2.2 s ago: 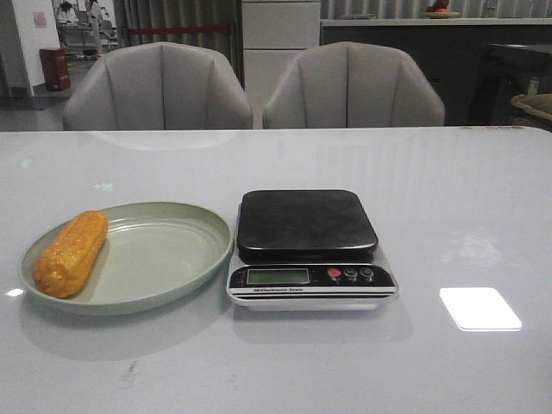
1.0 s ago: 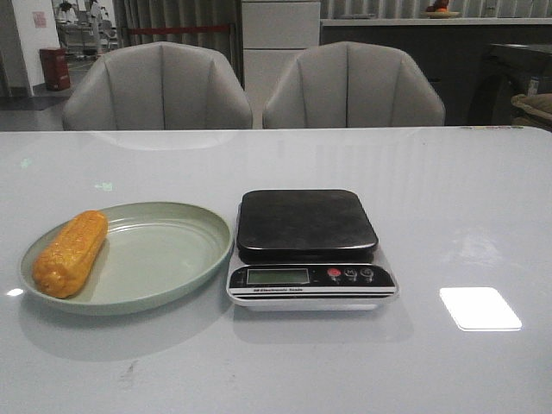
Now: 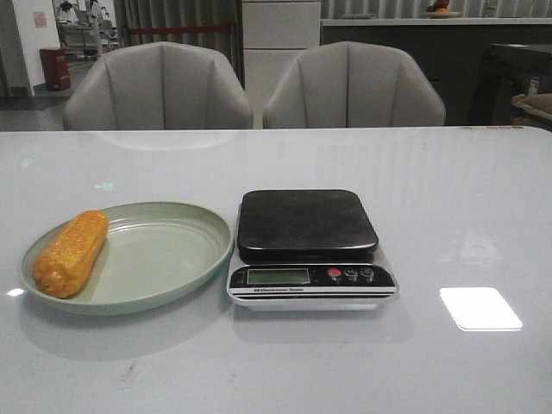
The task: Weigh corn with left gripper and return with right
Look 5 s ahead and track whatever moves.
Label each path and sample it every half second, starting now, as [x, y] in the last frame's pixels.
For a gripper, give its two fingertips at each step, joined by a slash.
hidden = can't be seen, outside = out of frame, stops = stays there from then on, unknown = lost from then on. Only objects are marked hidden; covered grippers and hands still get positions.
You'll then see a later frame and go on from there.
orange corn cob: [71, 254] [71, 254] [71, 254] [83, 253] [121, 246] [226, 219] [288, 209] [295, 214] stops
robot's left gripper: outside outside [49, 229]/[110, 226] [83, 265]/[140, 263] [126, 251]/[158, 249] [267, 197]/[299, 192] [295, 240]/[342, 233] [291, 205]/[342, 197] [219, 115]/[274, 107] outside/[45, 8] outside

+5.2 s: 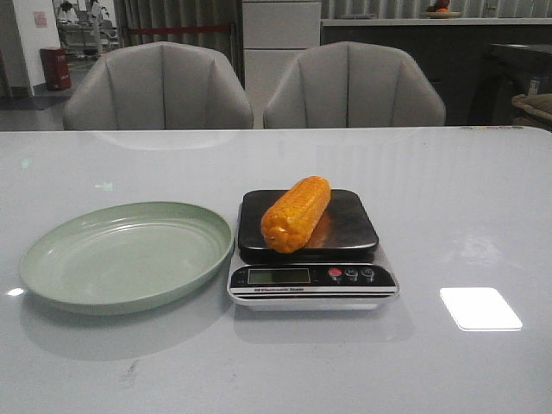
orange corn cob: [296, 214] [296, 214] [296, 214] [296, 214] [296, 214] [296, 214] [296, 214] [289, 211] [163, 186] [144, 215] [126, 244]
robot's right gripper: outside outside outside outside [534, 107]/outside [316, 109]/[386, 131] [267, 174]/[331, 188] [272, 228]/[318, 238] [128, 206]/[178, 216] [91, 261]/[157, 274] [153, 168]/[224, 178]

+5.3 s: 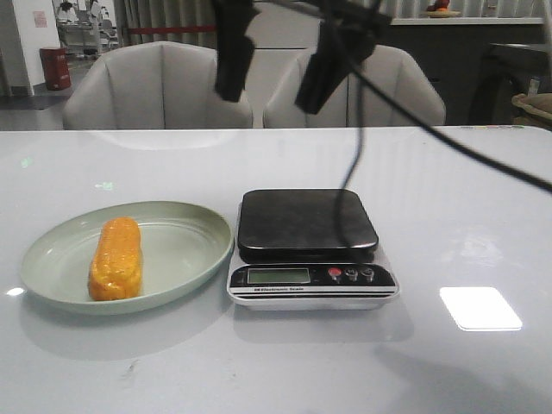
robot's right gripper: [235, 114]/[300, 124] [431, 62]/[499, 72] outside outside outside stops

